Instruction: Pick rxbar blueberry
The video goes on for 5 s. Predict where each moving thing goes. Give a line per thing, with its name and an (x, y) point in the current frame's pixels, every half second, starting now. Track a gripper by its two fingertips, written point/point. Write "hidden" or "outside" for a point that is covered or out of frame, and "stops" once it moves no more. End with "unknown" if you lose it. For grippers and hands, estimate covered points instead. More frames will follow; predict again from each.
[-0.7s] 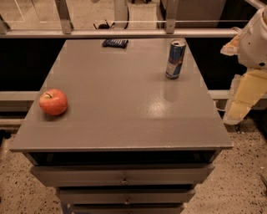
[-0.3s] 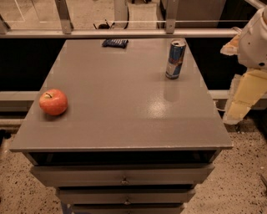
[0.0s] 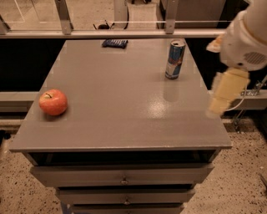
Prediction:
robot gripper: (212, 115)/(208, 48) (178, 98)/(178, 40) (156, 86)/(160, 34) (145, 79)/(151, 30) (138, 74)/(145, 29) (131, 65)/(140, 28) (126, 55)/(136, 24) (113, 49)/(127, 23) (108, 47)/(123, 23) (104, 47)/(118, 24) (103, 48)/(116, 27)

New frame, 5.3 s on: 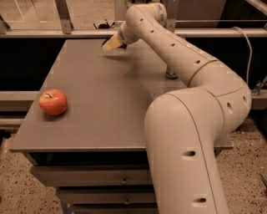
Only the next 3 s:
robot gripper: (105, 50)/(117, 29) (106, 50)/(118, 31) (109, 49)/(119, 33) (114, 47)/(119, 36) (118, 44)/(119, 38) (118, 41)/(118, 37) (115, 35)/(114, 30)

